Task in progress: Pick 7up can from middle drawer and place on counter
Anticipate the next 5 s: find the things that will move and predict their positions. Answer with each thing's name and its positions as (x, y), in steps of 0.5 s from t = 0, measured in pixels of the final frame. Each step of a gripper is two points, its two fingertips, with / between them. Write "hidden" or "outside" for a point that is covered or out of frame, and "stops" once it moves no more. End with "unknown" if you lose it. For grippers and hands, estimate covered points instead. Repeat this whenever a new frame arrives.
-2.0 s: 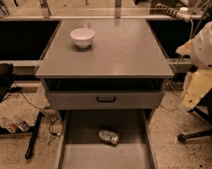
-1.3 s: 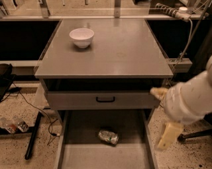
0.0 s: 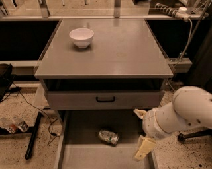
robot gripper with yellow fingers: (134, 111)/(136, 159) (129, 119)/(127, 160) (127, 121)/(123, 158) (125, 119)/(120, 155) (121, 117)/(116, 150) (116, 117)/(114, 149) (114, 121)/(113, 153) (113, 124)/(112, 155) (111, 127)/(110, 152) (109, 131)/(108, 147) (109, 132)/(109, 145)

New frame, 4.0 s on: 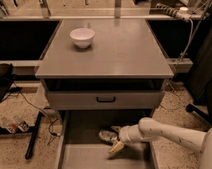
silver and green 7up can: (109, 137) (107, 138) (107, 139) (107, 138) (108, 137) (119, 123) (129, 110) (137, 95) (138, 80) (139, 65) (136, 51)
robot gripper with yellow fingers: (111, 127)/(110, 152) (109, 131)/(108, 147) (109, 132)/(109, 145) (110, 131)/(109, 144) (111, 131)/(110, 143) (122, 116)/(122, 130) (133, 101)/(133, 116) (140, 86)/(141, 102) (141, 71)/(142, 88) (143, 55)/(143, 73) (141, 40)/(140, 58)

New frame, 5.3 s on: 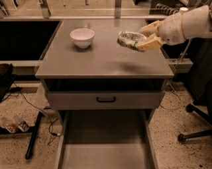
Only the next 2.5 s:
silver and green 7up can: (132, 41) (129, 46) (125, 55) (125, 55) stops
robot gripper with yellow fingers: (138, 31)/(137, 47) (135, 37)/(133, 51) (131, 47)/(128, 59) (131, 47)/(128, 60) (130, 47)/(127, 61) (130, 48)/(127, 61)

